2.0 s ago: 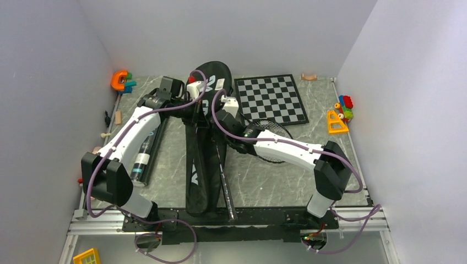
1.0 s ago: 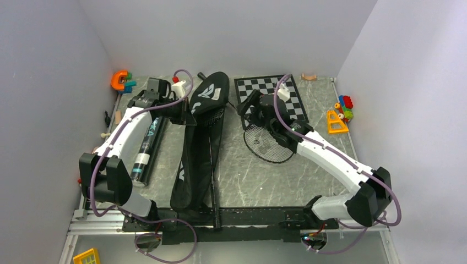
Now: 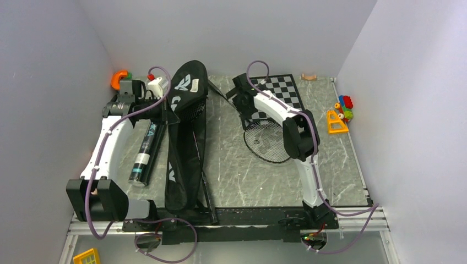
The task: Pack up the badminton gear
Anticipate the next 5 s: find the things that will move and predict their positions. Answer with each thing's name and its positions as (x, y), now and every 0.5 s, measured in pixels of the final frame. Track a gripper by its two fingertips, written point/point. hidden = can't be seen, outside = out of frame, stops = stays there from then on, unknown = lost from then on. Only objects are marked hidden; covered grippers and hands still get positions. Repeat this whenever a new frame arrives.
badminton racket with logo strings: (251, 122) (251, 122) (251, 122) (253, 122) (259, 125) (260, 121) (260, 118) stops
robot's right gripper: (229, 100)/(240, 116) (231, 102)/(239, 118) (232, 103)/(238, 119) (235, 108)/(240, 122) (251, 127)/(259, 139) (253, 123)/(263, 136) (243, 117)/(252, 130) (242, 115)/(249, 127) (243, 114)/(249, 126) (238, 101)/(244, 115) (239, 109)/(243, 122)

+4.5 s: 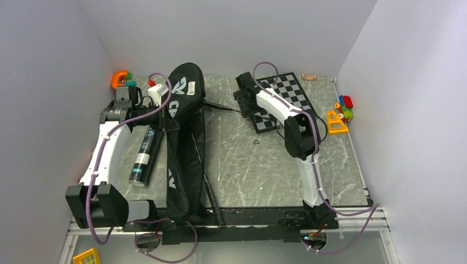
black racket bag: (185, 136) (185, 136) (185, 136) (185, 137) (186, 139) (187, 143) (188, 144) (191, 144) (193, 146) stops
black badminton racket: (196, 146) (197, 146) (197, 146) (197, 146) (198, 148) (200, 150) (201, 150) (202, 150) (205, 153) stops
badminton racket with logo strings: (260, 116) (260, 117) (260, 119) (258, 120) (261, 111) (263, 95) (248, 125) (235, 147) (241, 167) (245, 193) (233, 189)
robot's left gripper: (180, 127)/(180, 127) (180, 127)/(180, 127) (180, 127)/(180, 127) (180, 127)/(180, 127) (180, 129)/(180, 129) (182, 132)/(182, 132) (183, 133)/(183, 133) (185, 132)/(185, 132) (186, 132)/(186, 132) (192, 131)/(192, 131) (193, 131)/(193, 131)
robot's right gripper: (237, 101)/(243, 115) (239, 109)/(244, 122) (242, 117)/(244, 123) (247, 126)/(247, 127) (254, 122)/(254, 123) (256, 106)/(257, 106) (251, 135)/(253, 135) (244, 157)/(245, 156) (252, 177)/(253, 176) (257, 202)/(258, 201) (239, 195)/(240, 194)

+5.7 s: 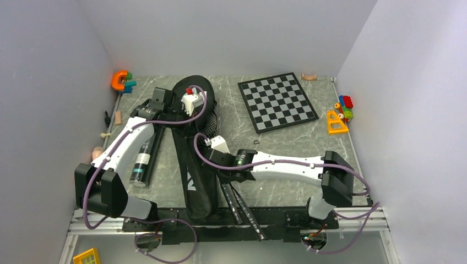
black racket bag: (196, 143) (201, 144) (202, 148) (202, 150) (201, 151) (201, 152) (205, 153) (211, 155) (213, 152) stops
black badminton racket: (209, 152) (213, 151) (214, 155) (214, 155) (215, 156) (216, 156) (218, 156) (220, 156) (215, 154) stops
badminton racket with logo strings: (222, 165) (218, 153) (217, 155) (217, 155) (218, 156) (219, 156) (221, 156) (222, 156) (216, 154) stops
robot's left gripper: (200, 135)/(200, 135) (203, 137)/(203, 137) (202, 141)/(202, 141) (202, 142)/(202, 142) (202, 144)/(202, 144) (201, 145)/(201, 145) (202, 144)/(202, 144) (207, 141)/(211, 148) (210, 138)/(216, 150) (216, 143)/(221, 153) (217, 147)/(217, 147)
robot's right gripper: (224, 175)/(225, 175) (219, 158)/(220, 158) (212, 156)/(223, 155) (227, 141)/(239, 143) (217, 144)/(228, 147) (218, 146)/(220, 147) (220, 140)/(220, 140) (221, 139)/(221, 139) (217, 130)/(217, 130) stops

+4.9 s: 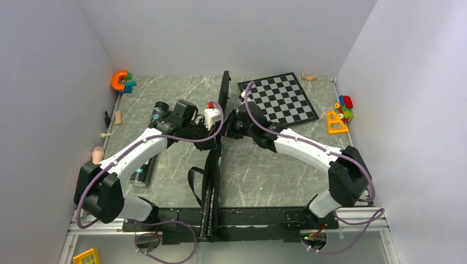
robot's left gripper: (217, 147)/(217, 147) (212, 147)/(212, 147) (209, 148)/(209, 148) stops
robot's right gripper: (217, 132)/(217, 132) (233, 109)/(240, 113) (231, 98)/(238, 103) (226, 99)/(229, 101) (226, 97)/(227, 98) (224, 103)/(224, 103) (222, 113)/(222, 113) (223, 109)/(228, 113) (224, 105)/(228, 108) stops

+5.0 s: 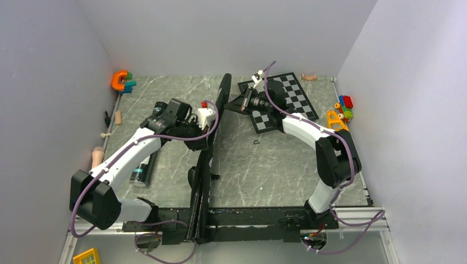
black racket bag: (211, 156) (211, 156) (211, 156) (211, 155) (211, 155) (211, 155) (211, 155) (210, 156) (209, 160) (209, 166) (209, 167)
black badminton racket: (209, 158) (209, 158) (209, 158) (209, 158) (209, 157) (209, 157) (209, 157) (208, 158) (207, 162) (206, 168) (206, 169)
badminton racket with logo strings: (212, 158) (212, 158) (212, 158) (212, 158) (212, 157) (212, 157) (212, 157) (211, 158) (210, 162) (208, 167) (208, 168)
robot's left gripper: (208, 148)/(208, 148) (208, 147)/(208, 147) (208, 148)/(208, 148) (208, 147)/(208, 147) (208, 147)/(208, 147) (208, 147)/(208, 147) (209, 147)/(209, 147) (208, 148)/(208, 148) (207, 149)/(207, 149) (202, 131)/(208, 138) (211, 123)/(216, 130)
robot's right gripper: (225, 106)/(225, 106) (220, 114)/(220, 114) (225, 108)/(230, 112) (228, 103)/(231, 105) (227, 103)/(228, 104) (226, 103)/(227, 105) (226, 101)/(227, 102) (224, 107)/(224, 107) (211, 136)/(211, 136) (211, 150)/(211, 150) (211, 151)/(211, 151)

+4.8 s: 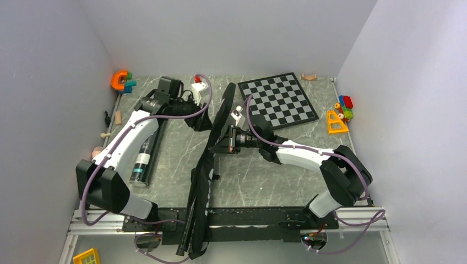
black racket bag: (209, 167) (209, 167) (209, 167) (208, 170) (209, 168) (212, 164) (212, 154) (210, 142) (211, 147) (218, 149) (218, 150)
black badminton racket: (206, 169) (206, 169) (206, 170) (205, 173) (206, 172) (210, 166) (211, 155) (211, 141) (216, 151) (225, 154) (225, 155)
badminton racket with logo strings: (208, 168) (208, 168) (208, 169) (207, 173) (208, 171) (212, 166) (213, 155) (212, 141) (218, 151) (227, 154) (228, 154)
robot's left gripper: (208, 121)/(214, 128) (215, 128)/(216, 130) (218, 123)/(218, 123) (216, 107)/(220, 109) (214, 138)/(219, 144) (218, 137)/(218, 137) (218, 113)/(218, 113) (202, 101)/(202, 101) (198, 100)/(205, 105) (209, 115)/(212, 128) (207, 118)/(210, 130)
robot's right gripper: (211, 151)/(211, 151) (210, 151)/(210, 151) (210, 150)/(210, 150) (211, 154)/(211, 154) (211, 154)/(211, 154) (212, 151)/(212, 151) (212, 154)/(212, 154) (220, 163)/(220, 163) (231, 175)/(231, 175) (233, 178)/(237, 178) (240, 158)/(250, 161)

